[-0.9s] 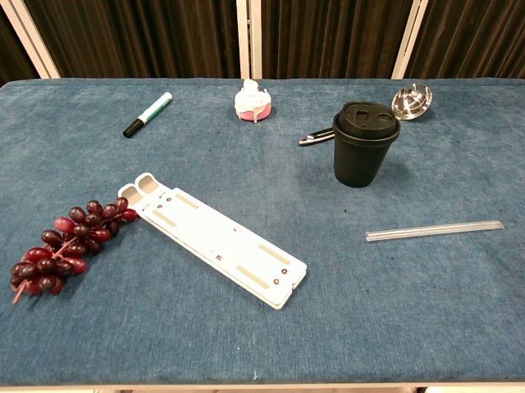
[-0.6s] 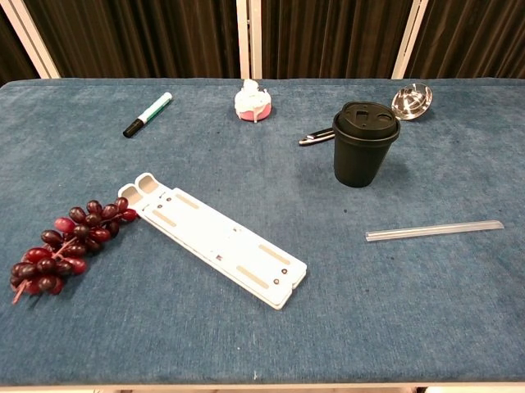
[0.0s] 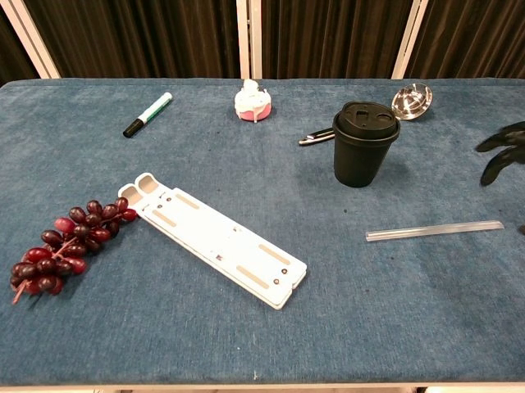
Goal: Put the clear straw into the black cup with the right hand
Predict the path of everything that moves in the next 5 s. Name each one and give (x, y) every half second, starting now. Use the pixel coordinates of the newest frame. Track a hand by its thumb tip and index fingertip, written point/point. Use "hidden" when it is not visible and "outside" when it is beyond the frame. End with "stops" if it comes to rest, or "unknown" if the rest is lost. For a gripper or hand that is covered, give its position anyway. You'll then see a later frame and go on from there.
clear straw: (435, 231) (435, 231) (435, 231) (437, 228) (441, 144) (400, 22) (366, 32) (370, 43) (378, 57) (385, 94) (388, 115)
right robot hand: (521, 229)/(485, 182) (453, 241)/(429, 210) (432, 242)/(416, 222) (429, 236)/(420, 225) (430, 149)/(423, 134) (401, 26)/(400, 13) (366, 37)/(367, 20) (370, 47)/(370, 31) (378, 53)/(369, 37) (408, 52)/(384, 32) outside

